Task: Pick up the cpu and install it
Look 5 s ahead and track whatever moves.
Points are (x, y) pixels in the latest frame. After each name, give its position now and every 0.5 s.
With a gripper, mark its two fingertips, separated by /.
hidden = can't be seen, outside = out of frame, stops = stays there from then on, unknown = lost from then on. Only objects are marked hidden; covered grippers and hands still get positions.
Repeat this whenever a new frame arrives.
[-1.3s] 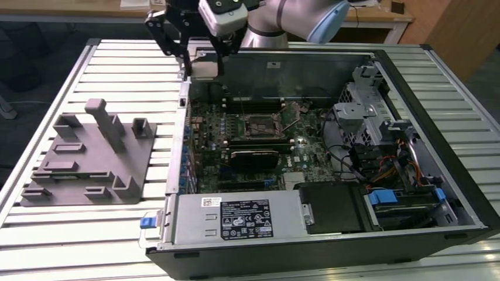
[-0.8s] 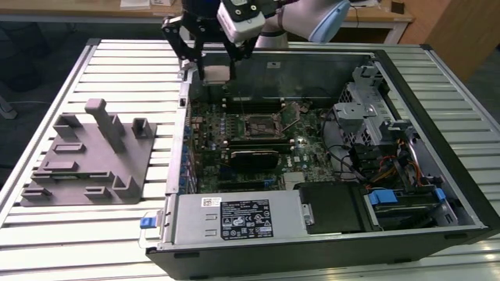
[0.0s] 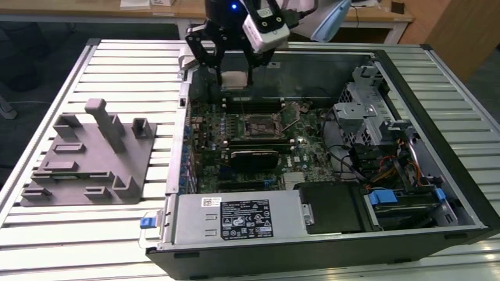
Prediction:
silver square CPU: (234, 80) (240, 83) (246, 86) (252, 89) (256, 92) (257, 94) (259, 96) (261, 98) (262, 100) (264, 101) (266, 103)
gripper: (247, 82)/(222, 82) (254, 85)/(229, 85) (260, 88)/(235, 89) (265, 92)/(241, 92) (267, 95)/(244, 95) (268, 96)/(245, 97) (269, 98)/(247, 98) (270, 99)/(248, 100) (271, 101)/(250, 101) (274, 103)/(253, 103) (276, 105)/(255, 106)

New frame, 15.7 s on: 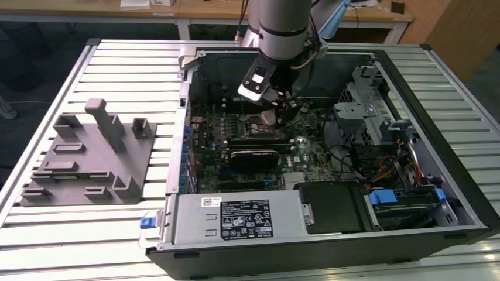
gripper: (278, 126)/(269, 112) (277, 127)/(270, 113) (276, 128)/(271, 113) (275, 129)/(272, 114) (273, 129)/(269, 114) (270, 129)/(267, 114) stops

